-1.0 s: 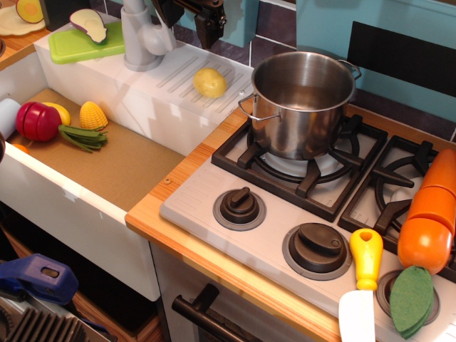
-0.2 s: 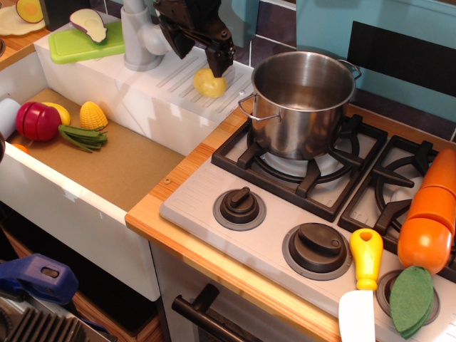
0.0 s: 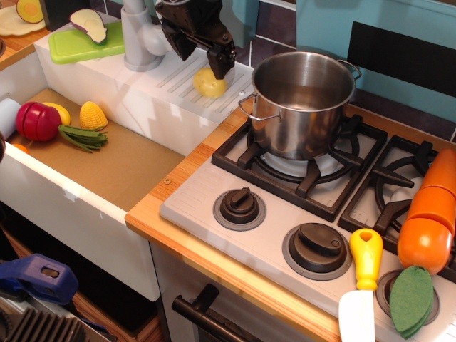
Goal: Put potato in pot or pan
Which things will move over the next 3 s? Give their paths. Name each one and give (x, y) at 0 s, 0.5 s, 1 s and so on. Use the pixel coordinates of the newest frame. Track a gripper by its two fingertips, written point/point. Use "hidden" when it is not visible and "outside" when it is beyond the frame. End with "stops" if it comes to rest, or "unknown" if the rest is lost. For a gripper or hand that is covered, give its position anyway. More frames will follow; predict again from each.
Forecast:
yellow potato: (209, 83) (209, 83) (209, 83) (213, 84) (216, 85) (250, 43) (284, 1)
black robot gripper: (184, 61)/(219, 80) (189, 74)/(224, 92) (195, 92)/(229, 108) (196, 92)/(229, 106) (198, 91)/(230, 104) (226, 48)/(269, 62) (253, 4)/(308, 21)

